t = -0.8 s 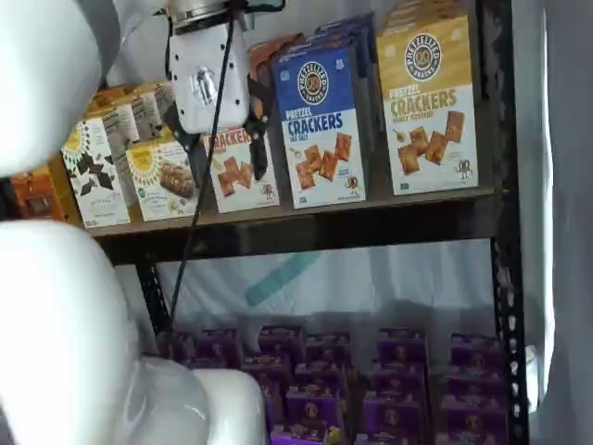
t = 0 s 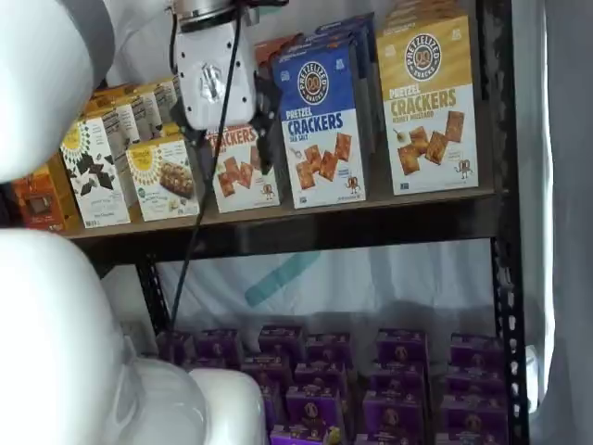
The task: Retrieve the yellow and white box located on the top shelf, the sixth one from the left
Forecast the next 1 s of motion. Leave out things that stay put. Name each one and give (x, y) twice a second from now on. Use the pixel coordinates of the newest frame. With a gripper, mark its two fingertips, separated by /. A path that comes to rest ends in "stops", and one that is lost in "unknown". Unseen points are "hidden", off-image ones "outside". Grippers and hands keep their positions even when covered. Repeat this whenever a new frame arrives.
gripper: (211, 175)/(264, 170) (260, 162)/(313, 149) (304, 150)/(357, 136)

